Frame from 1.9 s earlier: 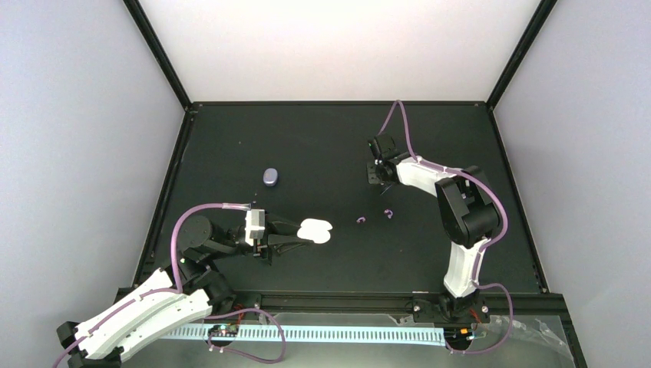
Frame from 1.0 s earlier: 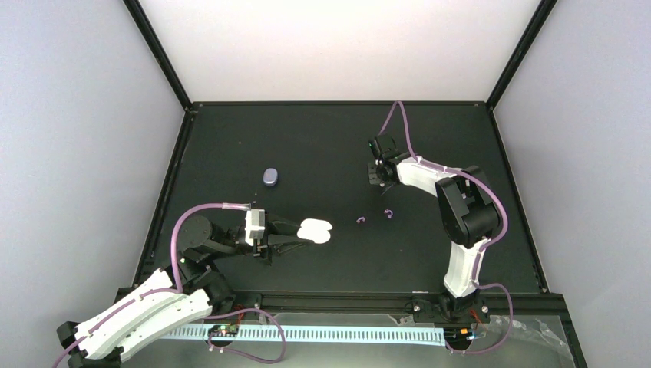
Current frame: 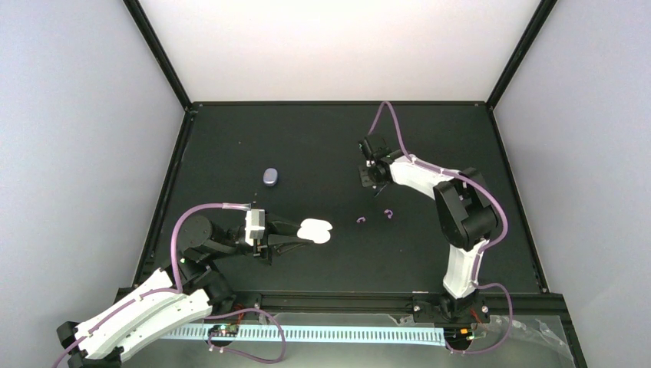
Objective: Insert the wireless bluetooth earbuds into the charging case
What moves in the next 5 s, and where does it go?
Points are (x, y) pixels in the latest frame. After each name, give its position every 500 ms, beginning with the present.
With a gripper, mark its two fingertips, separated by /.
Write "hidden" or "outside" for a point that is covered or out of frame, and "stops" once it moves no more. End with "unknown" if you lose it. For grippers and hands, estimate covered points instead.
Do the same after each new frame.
white earbud: (374, 186) (382, 200) (375, 202) (371, 203) hidden hidden hidden (361, 201) stops
right gripper: (364, 186)/(375, 196) (370, 201)/(382, 206) (364, 197)/(376, 203) (365, 199)/(380, 206) (368, 206)/(384, 214) (360, 206)/(375, 214) (351, 204)/(366, 212) stops

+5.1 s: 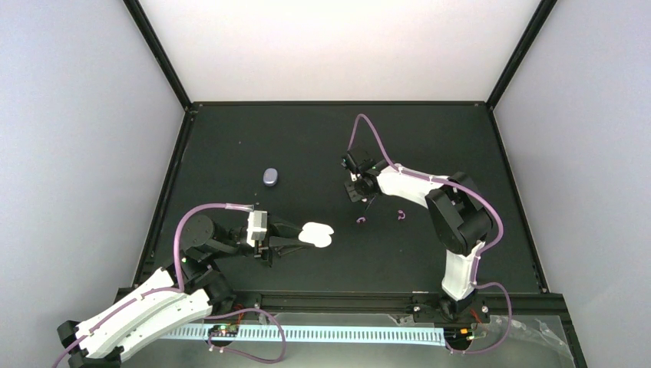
white charging case: (316, 235) (317, 234) (317, 234) (325, 239) (335, 242) (335, 242) (334, 241) (332, 240) stops
white earbud: (363, 199) (369, 196) (375, 194) (374, 227) (356, 243) (345, 242) (343, 240) (341, 238) (339, 237) hidden hidden
left gripper: (309, 230)/(314, 245) (310, 230)/(315, 245) (310, 230)/(315, 245) (319, 233)/(322, 249) (328, 236)/(331, 251) (330, 237)/(333, 252) (329, 236)/(332, 251) (327, 234)/(330, 250) stops
right gripper: (353, 200)/(365, 209) (364, 196)/(373, 205) (375, 192)/(381, 200) (379, 224)/(380, 230) (359, 239)/(361, 244) (347, 240)/(348, 246) (345, 239)/(346, 245) (343, 238)/(344, 245) (343, 235)/(344, 248) (352, 225)/(352, 251) (346, 226)/(347, 245)

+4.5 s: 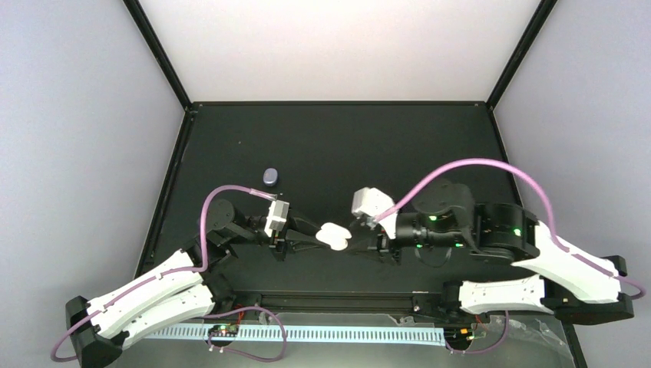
white charging case: (334, 236) (331, 237) (329, 238) (328, 237) (333, 225) (339, 214) (339, 214) (339, 210) (330, 168) (333, 158) (332, 163)
left gripper: (327, 231)/(330, 246) (325, 231)/(327, 246) (323, 231)/(325, 246) (322, 229)/(325, 244) (328, 218)/(331, 232) (333, 207)/(337, 219) (333, 207)/(337, 219) (333, 203)/(337, 214) (328, 164)/(331, 170) (332, 153)/(335, 159) (326, 157)/(326, 163)
right gripper: (352, 225)/(352, 251) (346, 226)/(348, 245) (340, 227)/(343, 239) (337, 225)/(341, 231) (342, 211)/(347, 218) (347, 197)/(353, 204) (344, 199)/(351, 207) (345, 202)/(352, 210) (368, 206)/(375, 215) (380, 213)/(386, 222) (387, 210)/(393, 221)

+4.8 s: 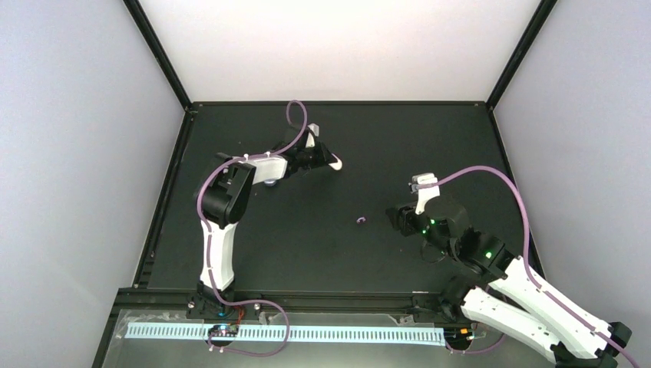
purple charging case: (270, 177) (270, 177) (270, 177) (270, 178) (270, 178) (274, 186) (286, 201) (299, 218) (308, 229) hidden hidden
left gripper: (333, 157)/(335, 163) (312, 159)/(309, 165) (292, 162)/(282, 167) (280, 173)/(264, 177) (280, 176)/(261, 179) (284, 184)/(265, 186) (296, 197)/(276, 202) (311, 211)/(288, 219) (310, 218)/(288, 231) (279, 211)/(266, 232) (261, 206)/(254, 231)
right gripper: (387, 210)/(393, 221) (389, 210)/(395, 221) (391, 209)/(397, 221) (389, 209)/(395, 221) (385, 210)/(392, 221) (384, 211)/(390, 222) (378, 216)/(385, 226) (372, 222)/(378, 232) (354, 225)/(361, 236) (314, 225)/(322, 239) (295, 224)/(304, 239)

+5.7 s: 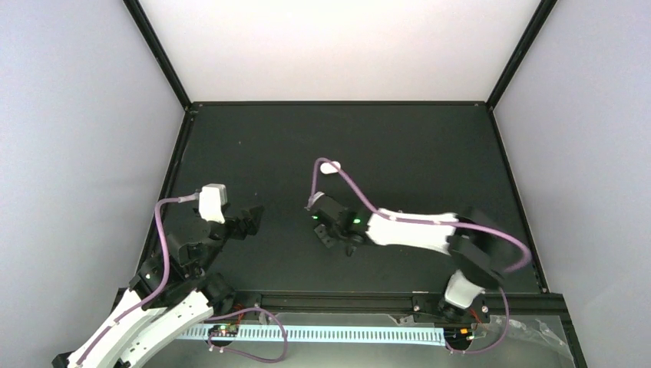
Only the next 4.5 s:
purple charging case: hidden (357, 220) (361, 219) (363, 217) (361, 219) (360, 217) (360, 215) (360, 214) (355, 212) (330, 215)
left gripper: (263, 206)/(256, 232) (300, 205)/(312, 227) (335, 209)/(339, 224) (351, 213)/(357, 227) (356, 213)/(359, 226) (357, 211)/(360, 225) (357, 210)/(360, 224) (357, 210)/(360, 223) (353, 209)/(356, 222) (325, 209)/(333, 225)
right gripper: (317, 231)/(329, 246) (349, 216)/(353, 233) (361, 212)/(363, 229) (363, 211)/(363, 227) (362, 213)/(360, 228) (362, 211)/(359, 226) (362, 210)/(359, 225) (364, 208)/(358, 227) (368, 203)/(355, 232) (367, 189)/(349, 230)

